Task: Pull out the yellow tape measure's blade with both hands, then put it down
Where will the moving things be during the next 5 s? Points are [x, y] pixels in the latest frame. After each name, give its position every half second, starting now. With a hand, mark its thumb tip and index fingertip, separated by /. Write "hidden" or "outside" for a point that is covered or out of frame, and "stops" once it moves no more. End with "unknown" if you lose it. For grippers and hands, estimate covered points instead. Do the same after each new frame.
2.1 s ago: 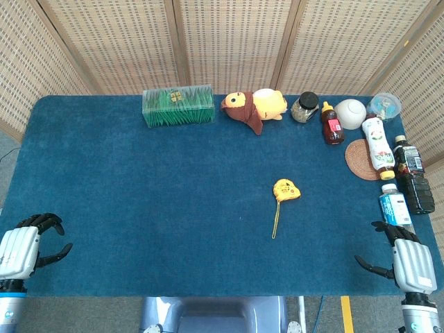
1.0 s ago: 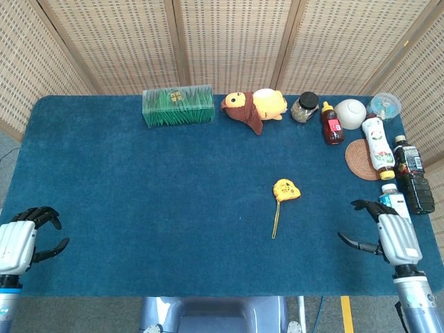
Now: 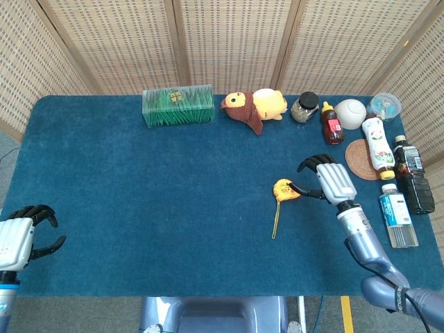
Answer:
yellow tape measure: [286, 191] [286, 191] [286, 191] [286, 191] [286, 192] [291, 196] stops
left robot hand: [65, 236]/[57, 226] [65, 237]/[57, 227] [62, 239]/[55, 229] [60, 241]/[53, 231] [59, 242]/[51, 233] [62, 242]/[54, 232] stops
right robot hand: [289, 184]/[298, 171] [277, 184]/[289, 171] [269, 187]/[282, 174] [265, 192]/[278, 178] [262, 198]/[275, 182] [267, 208]/[279, 189] [274, 207]/[286, 185] [281, 202]/[292, 179] [292, 210]/[303, 185] [292, 213]/[303, 188] [291, 208]/[303, 186]

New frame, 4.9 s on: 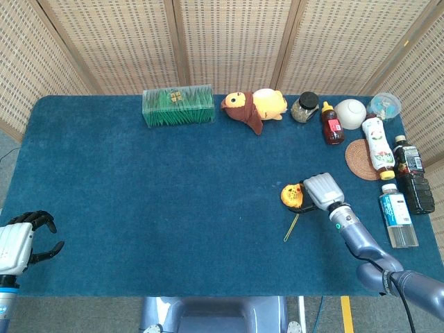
yellow tape measure: [292, 196] [292, 196] [292, 196] [291, 196] [291, 195] [290, 195] [287, 199] [284, 202] stops
left robot hand: [63, 242]/[55, 232] [67, 241]/[59, 231] [62, 242]/[54, 232] [59, 243]/[52, 234] [60, 243]/[53, 234] [60, 244]/[52, 235] [58, 245]/[50, 236] [59, 246]/[51, 236] [60, 243]/[51, 233] [57, 234]/[48, 225] [55, 231]/[46, 222]
right robot hand: [289, 208]/[301, 186] [296, 209]/[309, 186] [293, 207]/[304, 183] [285, 205]/[296, 186] [287, 203]/[299, 183] [284, 201]/[297, 180] [271, 205]/[283, 184] [270, 208]/[279, 185] [274, 210]/[283, 184] [275, 214]/[284, 186] [274, 216]/[281, 187]

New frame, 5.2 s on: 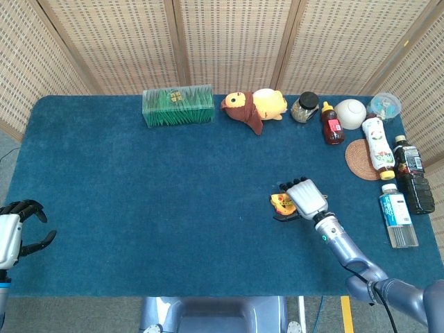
yellow tape measure: [283, 204] [283, 204] [283, 204] [283, 204] [283, 205] [282, 208] [277, 212] [270, 211] [267, 210] [257, 211] [246, 214]
left robot hand: [55, 231]/[46, 222] [53, 231]/[44, 222] [52, 232]/[42, 223] [53, 233]/[44, 224] [62, 232]/[53, 222] [95, 226]/[89, 215] [139, 219]/[137, 206] [167, 217]/[166, 204] [176, 215]/[175, 204] [190, 211]/[188, 202] [201, 211]/[197, 202]
right robot hand: [273, 217]/[280, 187] [286, 216]/[283, 187] [284, 216]/[280, 187] [283, 217]/[280, 188] [282, 218]/[280, 190] [281, 223]/[278, 193] [276, 227]/[274, 197] [271, 225]/[267, 195] [268, 224]/[263, 195] [259, 226]/[252, 196] [249, 228]/[240, 199]

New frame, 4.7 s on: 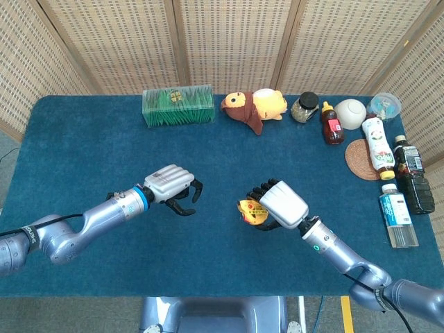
yellow tape measure: [253, 212] [242, 214] [234, 215] [230, 216] [228, 216] [228, 215] [228, 215] [228, 215] [229, 214] [231, 212] [233, 210]
left robot hand: [195, 211]/[194, 202] [203, 212]/[199, 202] [206, 212]/[202, 202] [210, 211]/[205, 202] [213, 211]/[208, 202] [214, 212]/[210, 204] [215, 210]/[211, 202] [218, 208]/[213, 201] [218, 210]/[214, 204] [215, 211]/[213, 204] [214, 208]/[211, 202]
right robot hand: [255, 226]/[248, 197] [245, 229]/[236, 199] [237, 229]/[227, 199] [234, 230]/[223, 200] [232, 231]/[221, 200] [232, 230]/[221, 199] [232, 229]/[221, 199] [231, 230]/[221, 199] [233, 228]/[223, 198] [234, 227]/[224, 196] [236, 225]/[226, 194]

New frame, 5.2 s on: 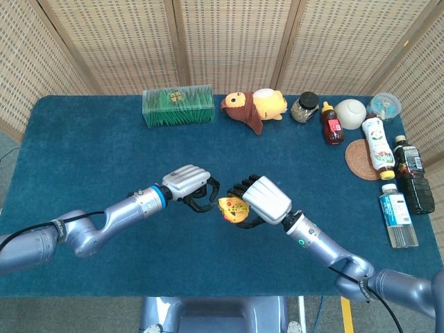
yellow tape measure: [234, 210] [242, 210] [259, 210] [276, 209] [289, 208] [295, 208] [292, 209] [282, 210] [274, 210] [277, 208] [285, 205]
left robot hand: [213, 207]/[211, 201] [201, 205]/[200, 199] [175, 203]/[174, 198] [152, 201]/[151, 196] [140, 201]/[140, 197] [138, 201]/[137, 197] [149, 202]/[148, 198] [172, 206]/[171, 201] [197, 206]/[191, 201] [187, 204]/[177, 198] [152, 200]/[142, 196]
right robot hand: [237, 225]/[228, 194] [245, 225]/[237, 194] [262, 225]/[254, 194] [278, 224]/[271, 193] [290, 222]/[285, 192] [296, 223]/[291, 193] [292, 223]/[287, 193] [284, 225]/[278, 195] [275, 225]/[270, 195] [278, 223]/[274, 193] [286, 220]/[283, 191]

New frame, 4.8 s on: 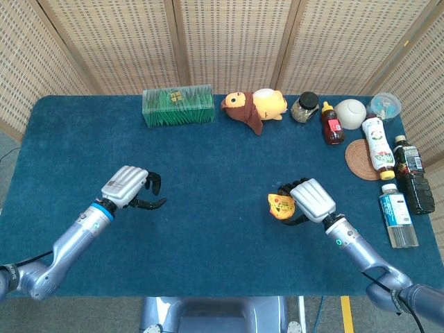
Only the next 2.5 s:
yellow tape measure: [281, 206] [292, 203] stops
left robot hand: [166, 199]/[156, 194] [131, 203]/[120, 200] [116, 203]/[105, 201] [90, 201]/[81, 198] [61, 213]/[54, 210] [49, 226]/[42, 224]
right robot hand: [282, 221]/[278, 191] [292, 217]/[290, 189] [293, 218]/[289, 188] [296, 206]/[295, 178] [323, 204]/[332, 185] [355, 221]/[368, 206]

